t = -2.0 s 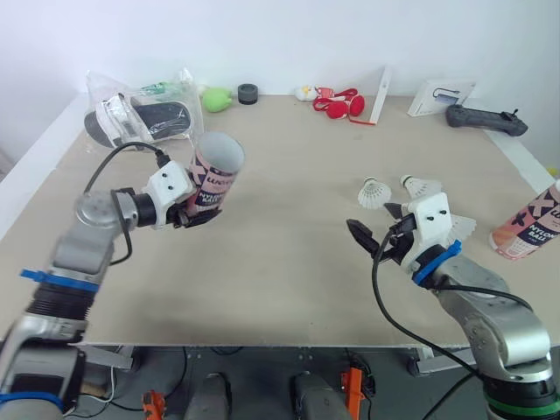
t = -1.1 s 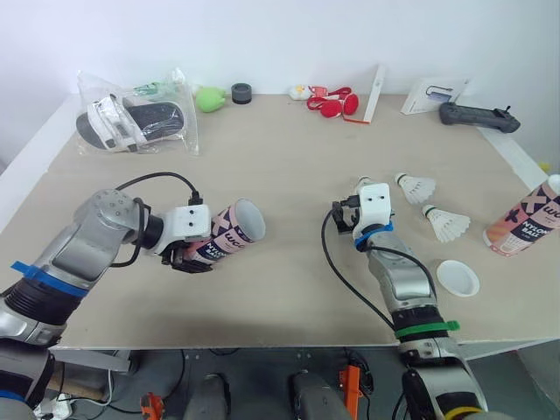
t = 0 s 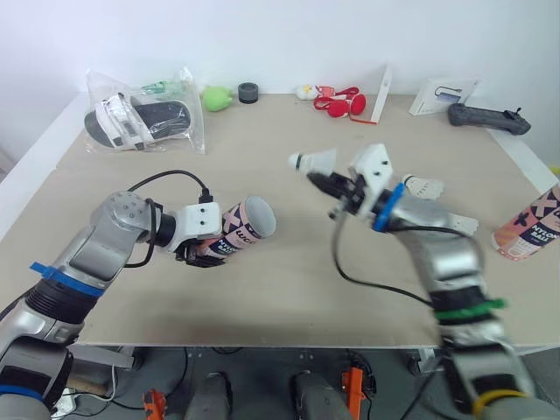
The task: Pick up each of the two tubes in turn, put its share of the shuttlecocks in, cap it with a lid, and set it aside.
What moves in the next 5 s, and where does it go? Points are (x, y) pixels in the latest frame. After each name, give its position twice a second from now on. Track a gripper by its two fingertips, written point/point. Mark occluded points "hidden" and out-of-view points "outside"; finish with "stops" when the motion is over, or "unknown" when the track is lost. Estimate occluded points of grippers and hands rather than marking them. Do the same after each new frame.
pink shuttlecock tube: (236, 230) (236, 229) (237, 229) (239, 229) (243, 230) (245, 232) (245, 232) (244, 232) (247, 232) (253, 231) (253, 231)
white shuttlecock: (314, 162) (279, 208) hidden hidden hidden hidden hidden hidden hidden hidden hidden
white shuttlecock: (452, 224) (452, 224) hidden hidden (452, 224) (452, 224) (448, 224) (444, 213) (384, 200) (298, 204) hidden
left gripper: (219, 234)/(225, 262) (219, 234)/(225, 262) (221, 234)/(227, 262) (222, 234)/(229, 262) (225, 235)/(233, 263) (227, 236)/(235, 265) (227, 236)/(235, 265) (227, 236)/(235, 265) (230, 236)/(238, 265) (235, 235)/(244, 264) (235, 235)/(244, 264)
right gripper: (307, 176)/(314, 171) (275, 228)/(287, 211) (302, 211)/(326, 187) (373, 195)/(408, 180) (423, 217)/(464, 211) (420, 229)/(464, 223) (420, 227)/(449, 221) (426, 217)/(437, 213) (367, 211)/(375, 205) (285, 226)/(293, 207) (307, 205)/(328, 166)

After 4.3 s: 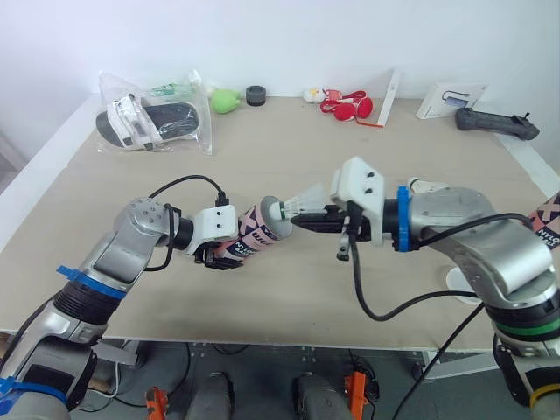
white shuttlecock: (422, 190) (422, 190) (422, 190) (422, 190) (418, 187) (390, 176) (317, 188) (285, 212) (272, 219) stops
right gripper: (290, 220)/(297, 213) (277, 235)/(286, 199) (363, 199)/(393, 178) (396, 193)/(431, 185) (399, 190)/(423, 185) (384, 185)/(393, 181) (317, 205)/(323, 196) (287, 229)/(287, 209) (274, 221)/(271, 200) (272, 216)/(269, 201) (272, 221)/(269, 211)

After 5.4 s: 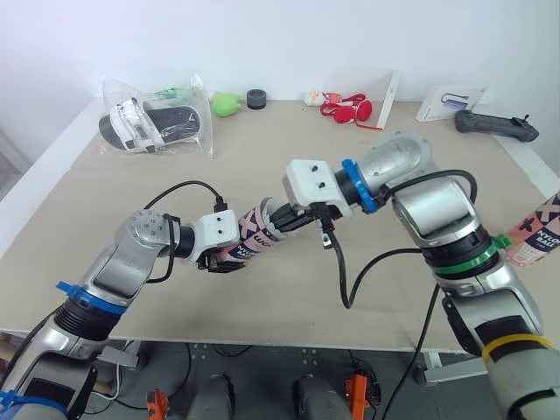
pink shuttlecock tube: (255, 233) (255, 232) (267, 225) (283, 217) (296, 214) (299, 229) (302, 235) (301, 232) stops
white shuttlecock: (269, 222) hidden hidden hidden (304, 197) (303, 211) (304, 218) (303, 214) (303, 213) (303, 213) hidden
white round plastic lid: hidden hidden hidden hidden (462, 280) (462, 280) (465, 284) (385, 213) (333, 188) (307, 195) (308, 201)
left gripper: (237, 237)/(246, 266) (238, 236)/(247, 265) (252, 232)/(263, 261) (270, 227)/(283, 255) (286, 225)/(301, 252) (292, 236)/(312, 261) (296, 241)/(318, 265) (296, 237)/(318, 260) stops
right gripper: (272, 226)/(269, 220) (255, 232)/(252, 225) (304, 235)/(300, 221) (370, 239)/(364, 213) (427, 247)/(419, 213) (448, 275)/(442, 243) (456, 272)/(457, 265) (377, 195)/(378, 187) (325, 170)/(325, 162) (297, 179)/(296, 171) (299, 185)/(298, 177)

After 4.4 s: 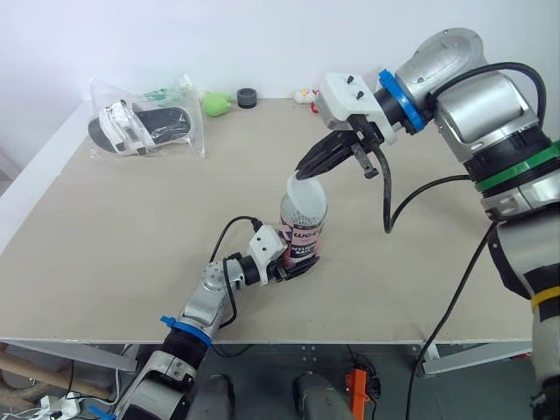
white round plastic lid: (306, 194) (308, 200) (308, 204) (306, 206) (306, 206) (305, 208) (305, 209) (304, 211) (307, 209) (305, 209) (302, 210)
left gripper: (297, 234)/(319, 257) (298, 234)/(320, 257) (298, 234)/(321, 257) (298, 234)/(321, 257) (298, 234)/(321, 258) (297, 235)/(320, 258) (297, 235)/(319, 259) (297, 236)/(319, 260) (297, 236)/(320, 260) (294, 237)/(317, 264) (283, 240)/(302, 271)
right gripper: (297, 178)/(296, 170) (299, 184)/(298, 176) (299, 190)/(298, 182) (297, 193)/(296, 185) (295, 190)/(293, 183) (295, 196)/(293, 189) (295, 211)/(292, 205) (296, 216)/(294, 210) (304, 213)/(301, 207) (324, 236)/(330, 214) (323, 260)/(340, 229)

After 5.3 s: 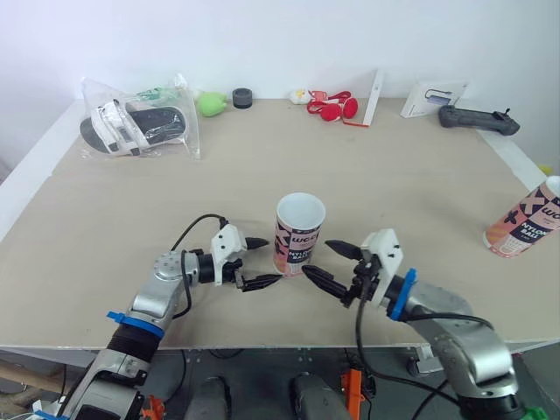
pink shuttlecock tube: (297, 234) (290, 224) (275, 213) (264, 207) (261, 204) (256, 200) (244, 198) (282, 190) (377, 172) (464, 205) (499, 218)
white round plastic lid: (301, 211) (295, 199) (281, 187) (268, 180) (262, 179) (256, 174) (243, 171) (285, 164) (395, 145) (491, 179) (529, 192)
left gripper: (270, 242)/(283, 276) (229, 218)/(242, 253) (231, 225)/(243, 261) (230, 230)/(243, 267) (227, 232)/(240, 269) (224, 233)/(238, 269) (223, 233)/(237, 269) (237, 221)/(252, 255) (272, 189)/(291, 221) (323, 195)/(341, 231) (329, 200)/(346, 234)
right gripper: (302, 268)/(325, 242) (277, 258)/(302, 234) (274, 249)/(288, 237) (269, 246)/(283, 234) (259, 244)/(284, 222) (246, 232)/(271, 212) (237, 230)/(260, 210) (268, 223)/(292, 209) (347, 207)/(376, 201) (426, 229)/(458, 224) (449, 247)/(485, 246)

